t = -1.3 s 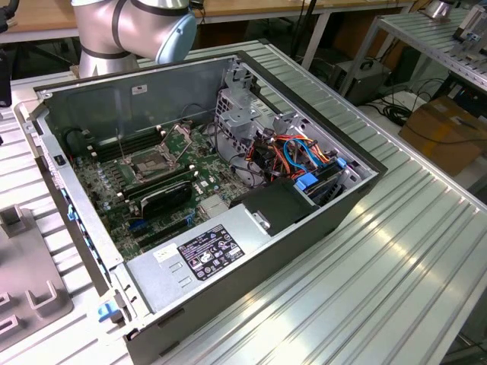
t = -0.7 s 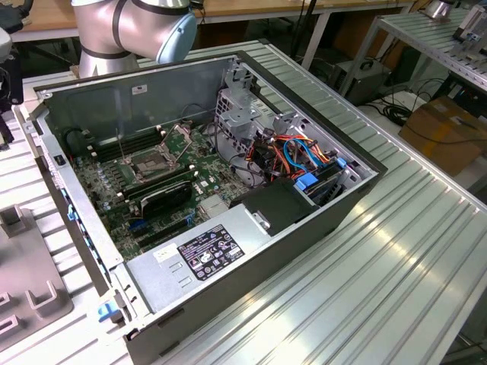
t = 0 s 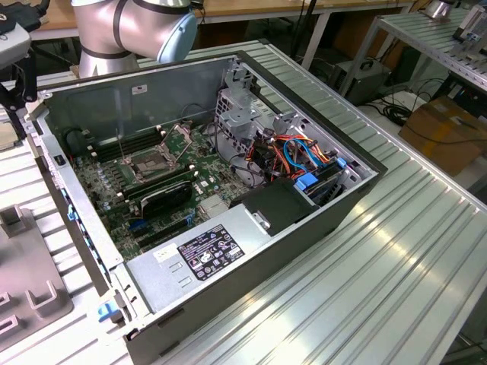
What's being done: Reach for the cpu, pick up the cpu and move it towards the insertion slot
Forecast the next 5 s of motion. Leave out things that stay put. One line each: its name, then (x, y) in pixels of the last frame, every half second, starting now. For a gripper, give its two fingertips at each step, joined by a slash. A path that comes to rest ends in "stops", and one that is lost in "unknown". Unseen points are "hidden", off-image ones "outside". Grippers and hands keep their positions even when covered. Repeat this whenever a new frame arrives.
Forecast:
square silver CPU: (0, 137) (7, 135) (14, 132) (21, 130) (28, 128) (35, 125) (45, 122) (60, 119) (68, 116) (79, 113) (88, 110)
gripper: (126, 103)/(98, 103) (130, 103)/(102, 103) (137, 103)/(109, 103) (142, 101)/(115, 102) (145, 101)/(117, 101) (150, 101)/(123, 101) (158, 102)/(131, 101) (168, 102)/(141, 102) (175, 102)/(148, 101) (182, 101)/(155, 101) (188, 101)/(162, 101)

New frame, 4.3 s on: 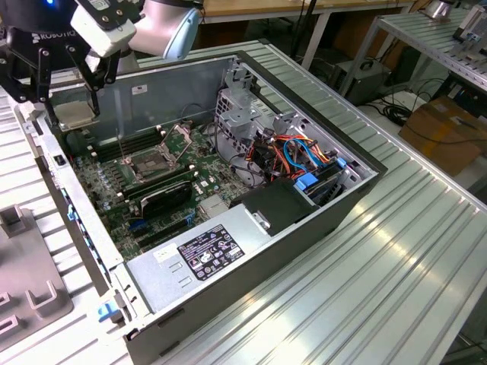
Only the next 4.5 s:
square silver CPU: (75, 114) (84, 111) (95, 107) (110, 102) (116, 96) (122, 91) (126, 87) (132, 83) (137, 80) (139, 78)
gripper: (179, 102)/(152, 101) (187, 101)/(160, 101) (194, 101)/(168, 100) (207, 100)/(180, 100) (215, 98)/(189, 97) (223, 95)/(197, 94) (228, 93)/(203, 92) (233, 91)/(208, 91) (241, 89)/(217, 89) (245, 88)/(221, 87)

